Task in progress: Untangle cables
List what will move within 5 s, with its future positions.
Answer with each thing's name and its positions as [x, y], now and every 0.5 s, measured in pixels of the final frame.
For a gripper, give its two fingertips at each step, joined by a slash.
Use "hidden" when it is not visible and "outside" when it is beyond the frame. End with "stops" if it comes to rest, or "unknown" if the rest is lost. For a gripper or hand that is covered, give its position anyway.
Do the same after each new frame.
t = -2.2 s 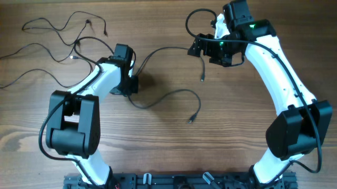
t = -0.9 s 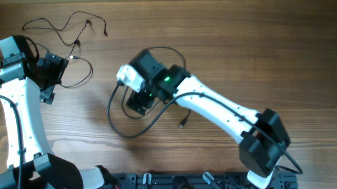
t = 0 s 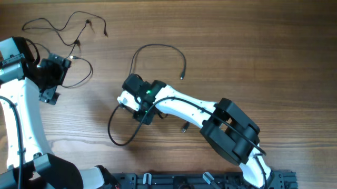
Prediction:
black USB cable: [157, 86] [148, 87] [140, 88] [135, 90] [107, 88] [61, 110] [38, 121] [34, 122] [33, 124] stops
robot's left gripper: [58, 93]/[69, 66] [101, 73]/[112, 52] [107, 66]/[112, 46] [109, 58]/[110, 55] [84, 56]/[85, 56] [2, 85]/[2, 85] outside outside outside [13, 129]/[24, 105] [30, 153]/[16, 130]
robot's right gripper: [141, 116]/[141, 116] [118, 81]/[119, 81] [105, 93]/[105, 93] [108, 87]/[108, 87] [128, 72]/[138, 62] [137, 68]/[149, 58] [137, 70]/[150, 58] [138, 71]/[151, 59] [138, 72]/[151, 61] [136, 74]/[151, 60] [134, 74]/[150, 60]

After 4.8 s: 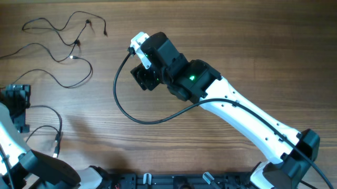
black USB cable: [34, 127] [34, 127] [36, 125] [41, 121] [43, 120] [39, 121] stops
robot's left gripper: [27, 125]/[28, 96] [28, 154]/[12, 136] [35, 130]/[35, 129] [50, 103]/[50, 103] [57, 116]/[66, 94] [67, 61]/[86, 43] [99, 38]/[126, 29] stops
robot's right gripper: [134, 72]/[150, 58] [134, 74]/[150, 60] [134, 75]/[151, 61] [134, 74]/[150, 60] [132, 75]/[149, 60] [147, 57]/[174, 46] [271, 94]/[311, 94] [268, 119]/[306, 121] [263, 105]/[295, 111] [257, 91]/[285, 95] [247, 96]/[276, 96]

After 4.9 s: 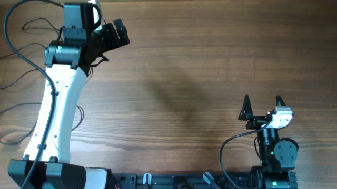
robot's left gripper: [99, 39]/[126, 30] [99, 39]/[126, 30] [99, 39]/[126, 30] [100, 43]/[126, 33] [86, 66]/[116, 59] [89, 100]/[117, 99] [88, 100]/[115, 98] [93, 98]/[120, 98] stops

